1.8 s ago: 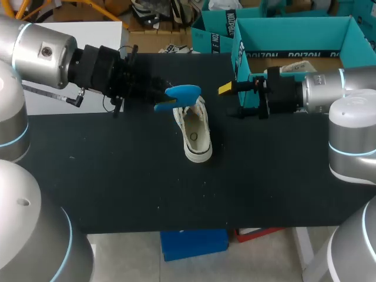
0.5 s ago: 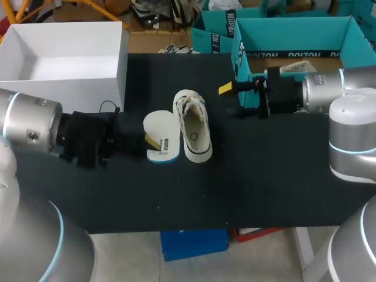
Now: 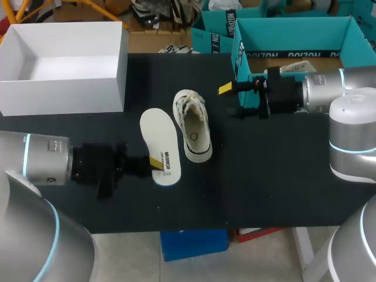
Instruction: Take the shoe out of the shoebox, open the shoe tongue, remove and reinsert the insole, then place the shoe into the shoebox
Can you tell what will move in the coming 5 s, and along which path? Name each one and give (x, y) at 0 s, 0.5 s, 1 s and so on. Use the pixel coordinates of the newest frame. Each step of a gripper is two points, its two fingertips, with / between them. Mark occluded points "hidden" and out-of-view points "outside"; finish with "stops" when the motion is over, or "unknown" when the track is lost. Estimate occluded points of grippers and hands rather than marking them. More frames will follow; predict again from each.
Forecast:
white insole with blue underside: (160, 146) (165, 146) (167, 145) (172, 138) (177, 125) (181, 120) (184, 114) stops
robot's left gripper: (162, 167)/(161, 169) (167, 166)/(166, 167) (170, 169)/(169, 170) (174, 165)/(174, 166) (182, 145)/(182, 146) (188, 137)/(187, 138) stops
robot's right gripper: (219, 92)/(224, 111) (219, 92)/(224, 111) (219, 92)/(224, 111) (219, 92)/(224, 111) (219, 92)/(224, 111) (219, 92)/(224, 111) (216, 96)/(222, 113) (209, 96)/(214, 111) (197, 95)/(203, 110) (186, 99)/(191, 114) (187, 104)/(190, 113)

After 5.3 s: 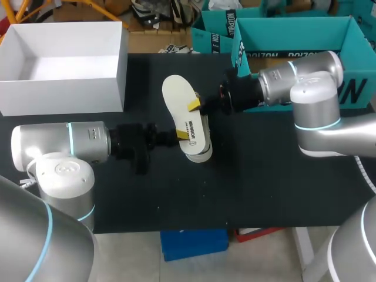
robot's left gripper: (188, 138)/(187, 139) (187, 135)/(185, 138) (188, 113)/(172, 129) (194, 105)/(170, 118) (197, 106)/(168, 117) (198, 105)/(167, 114) (204, 104)/(170, 111) (206, 107)/(173, 111) (204, 101)/(172, 105) (199, 82)/(169, 88) (193, 72)/(164, 80)

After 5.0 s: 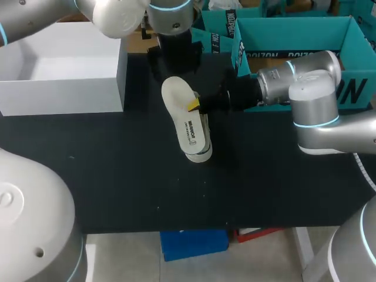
robot's left gripper: (193, 72)/(164, 80) (188, 68)/(160, 77) (189, 74)/(160, 82) (193, 87)/(162, 97) (202, 104)/(170, 113) (206, 118)/(174, 126) (206, 108)/(175, 121) (184, 104)/(159, 123) (171, 105)/(152, 127) (169, 105)/(155, 128) (154, 103)/(148, 127)

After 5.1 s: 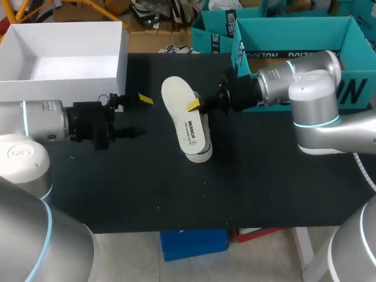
white insole with blue underside: (184, 115) (184, 115) (184, 115) (184, 115) (184, 115) (183, 118) (183, 123) (172, 138) (166, 157) (167, 164) (172, 163)
robot's left gripper: (152, 104)/(148, 127) (157, 107)/(159, 130) (168, 111)/(168, 123) (173, 109)/(173, 119) (177, 109)/(176, 118) (179, 112)/(179, 113) (179, 119)/(178, 120) (166, 137)/(166, 138) (162, 157)/(162, 158) (164, 160)/(164, 162) (170, 158)/(169, 159)
robot's right gripper: (186, 109)/(187, 110) (186, 109)/(187, 110) (186, 109)/(187, 110) (186, 109)/(187, 110) (186, 109)/(187, 110) (186, 109)/(187, 110) (186, 101)/(192, 110) (202, 99)/(216, 115) (221, 105)/(237, 121) (235, 109)/(254, 125) (238, 112)/(258, 128)

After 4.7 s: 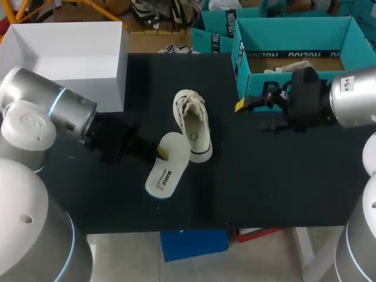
white insole with blue underside: (169, 164) (174, 163) (180, 158) (185, 151) (190, 144) (192, 137) (194, 132) (194, 133) (194, 134) (195, 133) (195, 130)
robot's left gripper: (167, 159)/(166, 160) (173, 157)/(172, 158) (179, 152)/(178, 153) (184, 148)/(184, 149) (188, 139)/(187, 140) (190, 132)/(189, 132) (191, 126)/(190, 127) (196, 122)/(189, 128) (195, 132)/(188, 137) (194, 138)/(192, 138) (193, 134)/(192, 135)

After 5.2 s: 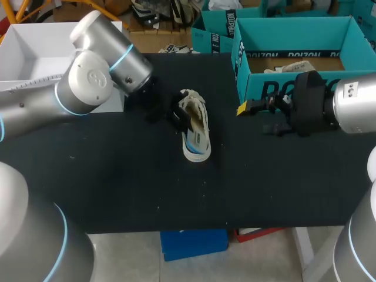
robot's left gripper: (194, 131)/(193, 132) (192, 129)/(191, 130) (199, 127)/(189, 135) (195, 140)/(193, 142) (193, 137)/(192, 138) (196, 134)/(195, 135) (199, 127)/(183, 139) (195, 130)/(187, 136) (198, 134)/(197, 135) (200, 134)/(199, 135) (201, 136)/(200, 137)

